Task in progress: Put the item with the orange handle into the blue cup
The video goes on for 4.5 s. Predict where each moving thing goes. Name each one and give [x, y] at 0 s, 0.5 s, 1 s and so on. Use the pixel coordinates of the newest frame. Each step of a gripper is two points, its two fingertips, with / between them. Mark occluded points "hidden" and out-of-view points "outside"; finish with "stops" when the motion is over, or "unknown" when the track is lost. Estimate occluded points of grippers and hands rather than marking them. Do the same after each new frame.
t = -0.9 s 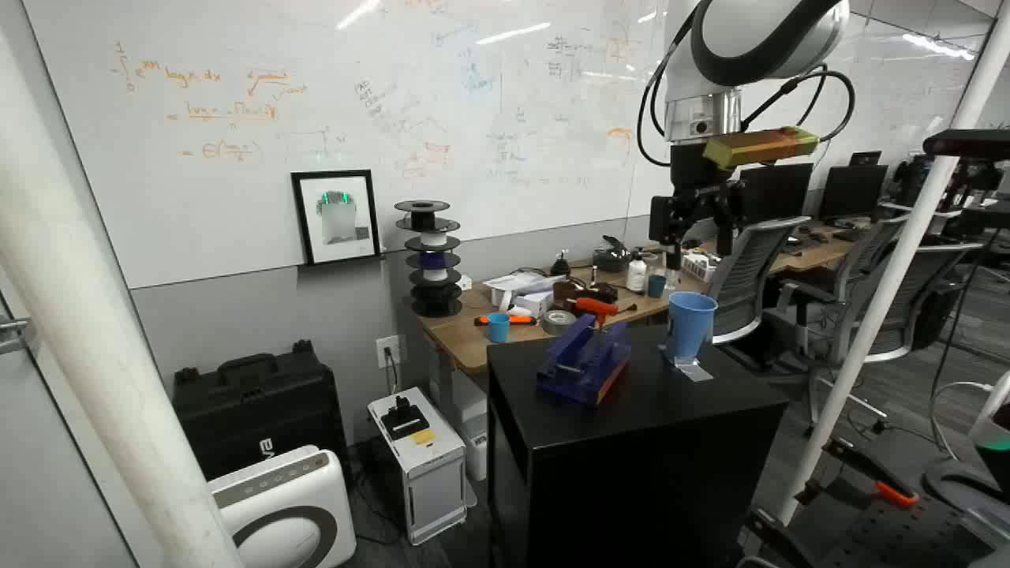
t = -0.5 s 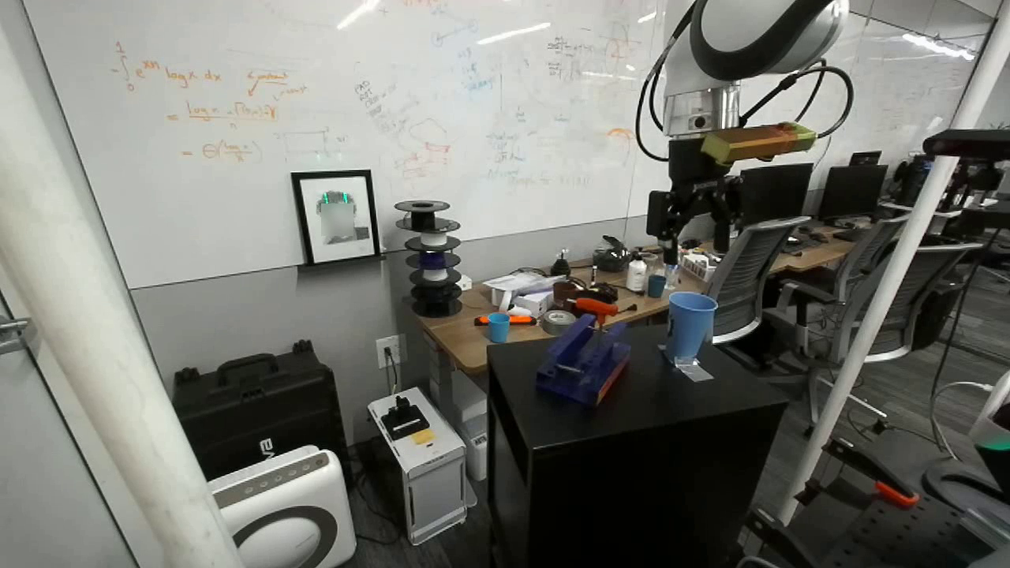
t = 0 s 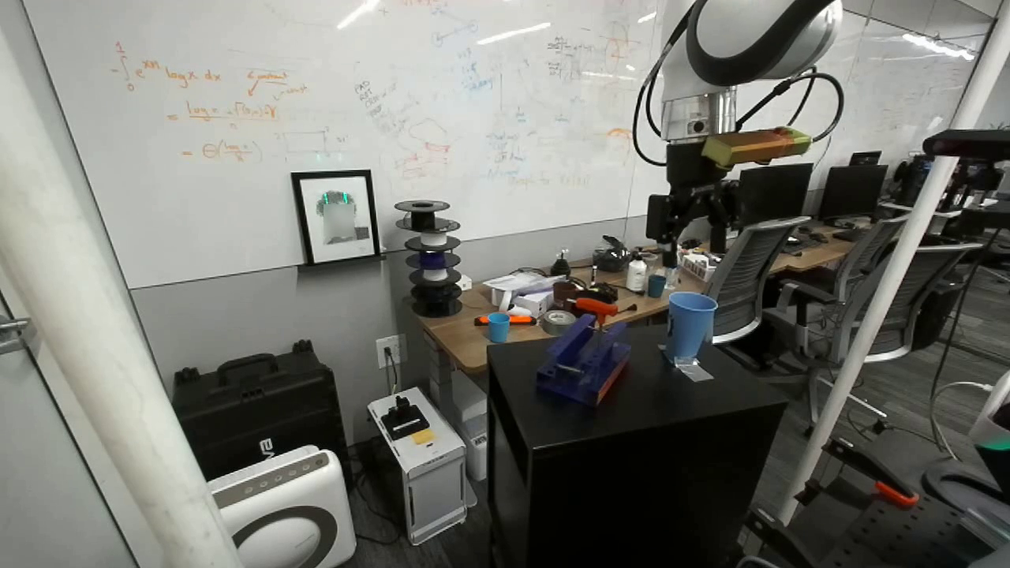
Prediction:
orange T-handle hex key: [595, 330] [595, 330] [595, 330] [597, 331] [597, 327] [625, 286] [653, 245] [710, 256] [700, 292] [675, 312]
gripper: [715, 253]/[672, 267] [668, 274]/[635, 289] [628, 301]/[598, 316] [611, 321]/[598, 328] [601, 318]/[596, 321] [603, 281]/[597, 284] [651, 230]/[644, 232] [719, 241]/[710, 243] [710, 278]/[701, 279] [714, 288]/[683, 290]

